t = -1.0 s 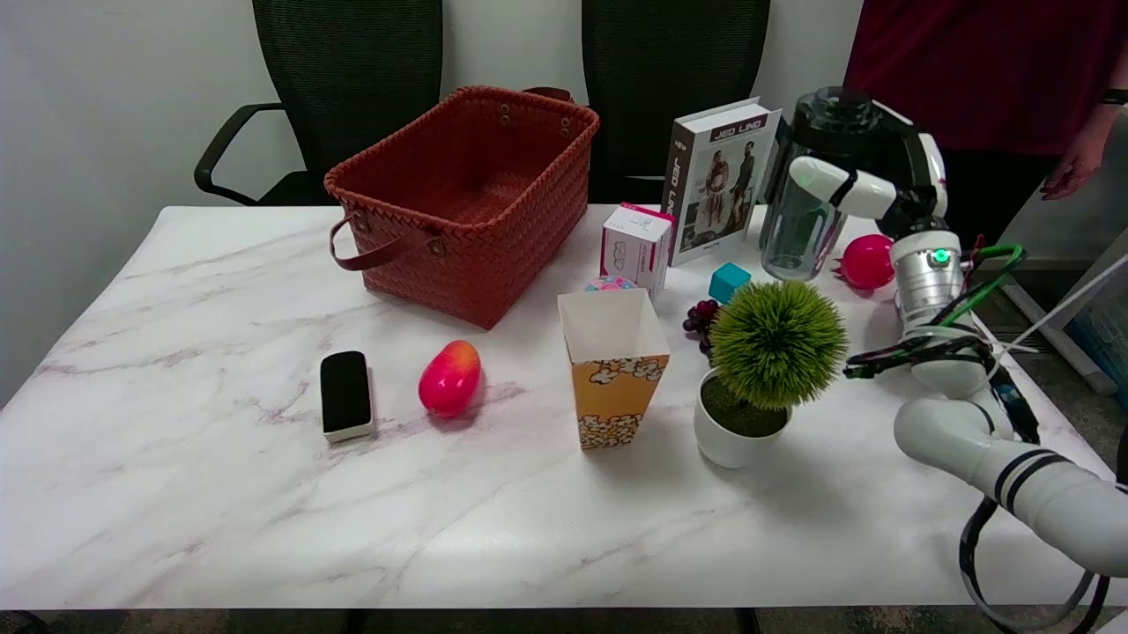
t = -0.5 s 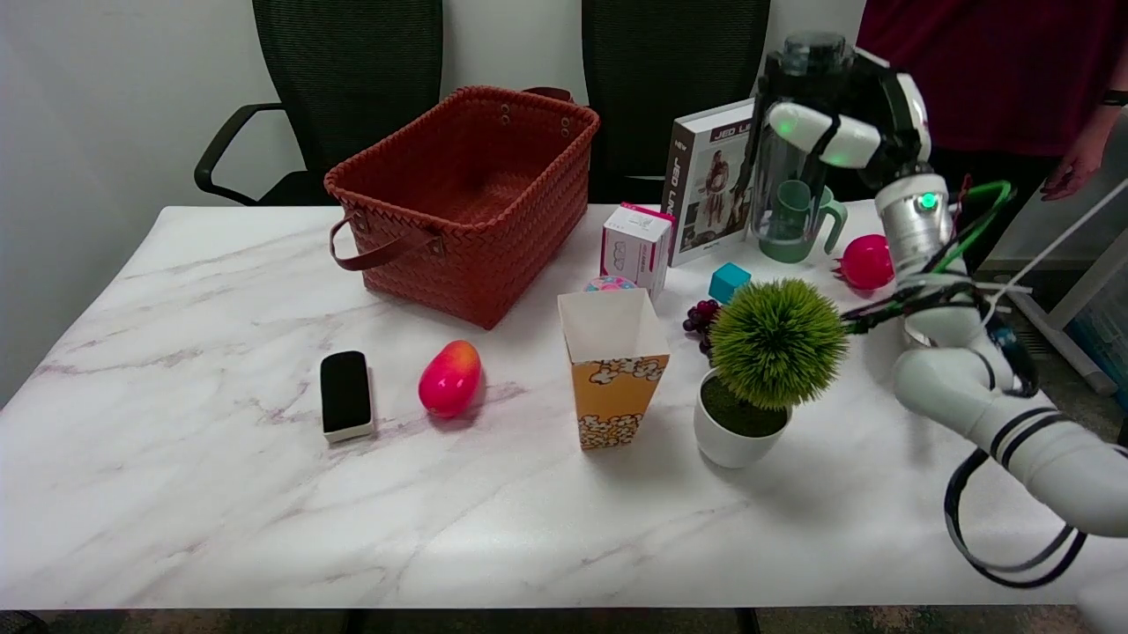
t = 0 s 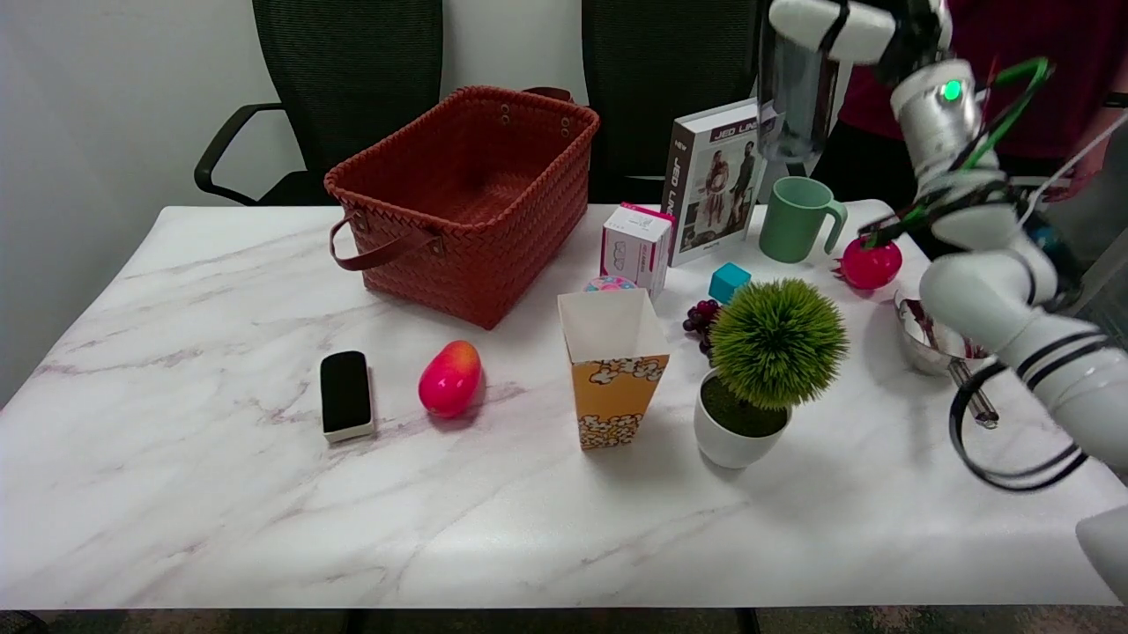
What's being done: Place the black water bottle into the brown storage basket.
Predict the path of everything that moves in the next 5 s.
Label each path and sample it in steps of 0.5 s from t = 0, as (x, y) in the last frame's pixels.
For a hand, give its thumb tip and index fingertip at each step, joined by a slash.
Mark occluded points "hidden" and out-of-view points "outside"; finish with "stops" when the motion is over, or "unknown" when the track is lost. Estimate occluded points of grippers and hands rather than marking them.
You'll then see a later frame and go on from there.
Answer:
black translucent water bottle: (802, 53) (762, 20) (680, 7) (593, 7) (495, 24) (437, 57) (407, 100) (395, 115) (402, 107) (408, 110) (416, 114)
pink flexible mini tripod: hidden hidden hidden (857, 225) (847, 270) (842, 292) stops
white and black robot hand: (774, 12)/(802, 0) outside outside outside (374, 0)/(388, 0) (359, 32)/(372, 13) (335, 86)/(346, 33) (326, 100)/(335, 48) (331, 93)/(342, 41) (340, 95)/(351, 41) (352, 101)/(362, 45)
human hand on the left: outside outside outside (878, 181)/(851, 194) (854, 216)/(820, 229) (892, 185)/(870, 201) (975, 106)/(976, 129) (806, 143)/(814, 158) (807, 151)/(816, 167) (818, 154)/(823, 170) (824, 156)/(829, 172)
human hand on the right: (1045, 185)/(1043, 199) (1059, 160)/(1061, 179) outside (1079, 137)/(1075, 162) (1057, 153)/(1053, 174) (1051, 166)/(1046, 184) (1057, 174)/(1051, 192) (1052, 178)/(1049, 195) stops

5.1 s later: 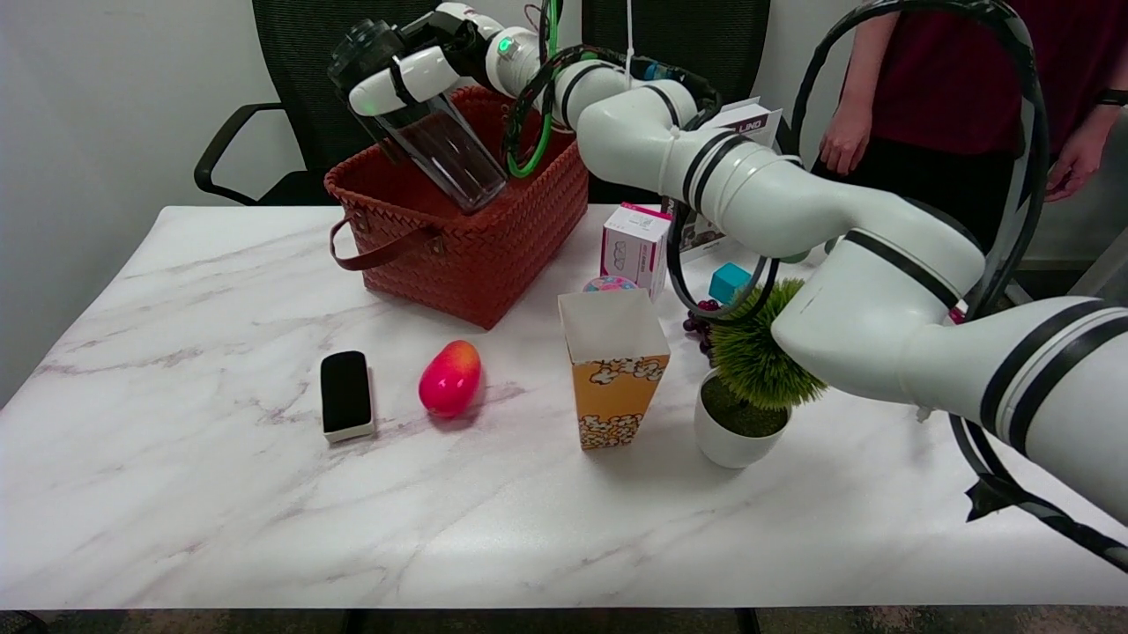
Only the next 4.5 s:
black translucent water bottle: (418, 115) (398, 123) (426, 165) (454, 207) (475, 218) stops
green plant in white pot: (760, 370) (760, 370) (761, 371) (763, 371) (773, 374) (788, 381) (798, 457) (806, 552) (812, 627) hidden
white and black robot hand: (354, 102)/(365, 46) (379, 115)/(391, 39) (393, 116)/(401, 38) (408, 118)/(410, 37) (428, 107)/(431, 25) (458, 74)/(466, 4) (552, 70)/(564, 1) (662, 73)/(679, 1) (753, 76)/(772, 3) (761, 79)/(781, 9)
human hand on the left: (825, 157)/(830, 173) (827, 157)/(832, 173) (829, 157)/(835, 173) (831, 157)/(838, 173) (832, 156)/(840, 174) (838, 154)/(846, 173) (852, 155)/(862, 175) (868, 158)/(881, 177) (905, 159)/(920, 180) (1001, 155)/(1019, 183)

